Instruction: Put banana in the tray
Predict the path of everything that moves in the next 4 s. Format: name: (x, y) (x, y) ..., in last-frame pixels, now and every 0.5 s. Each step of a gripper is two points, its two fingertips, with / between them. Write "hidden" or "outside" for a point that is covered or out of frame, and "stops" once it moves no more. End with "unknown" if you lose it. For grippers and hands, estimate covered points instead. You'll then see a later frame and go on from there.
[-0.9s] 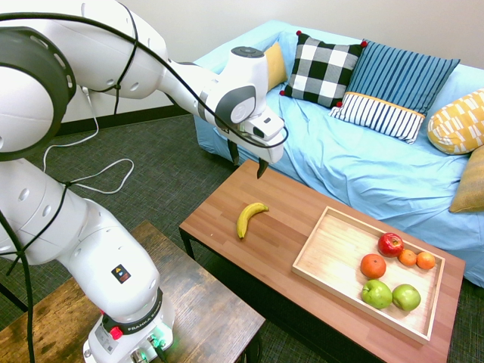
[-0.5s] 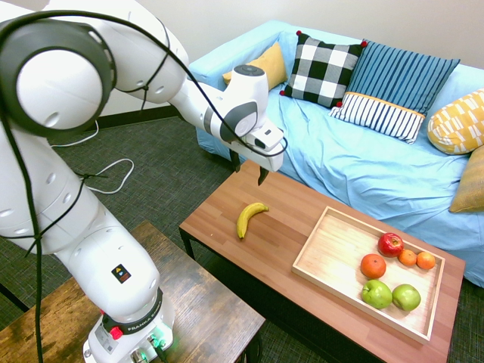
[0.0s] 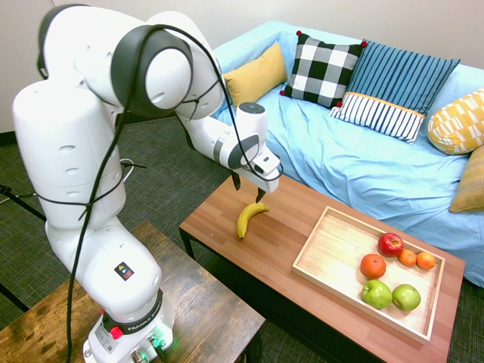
yellow banana: (247, 216) (247, 216) (247, 216) (247, 216) (248, 217) (261, 202) (303, 214) (336, 243) (338, 250)
gripper: (258, 201)/(241, 189) (264, 212)/(249, 201) (264, 219)/(249, 207) (262, 218)/(249, 208) (255, 215)/(248, 209) (267, 198)/(262, 194) (313, 209)/(307, 204) (346, 237)/(340, 232) (346, 246)/(340, 240)

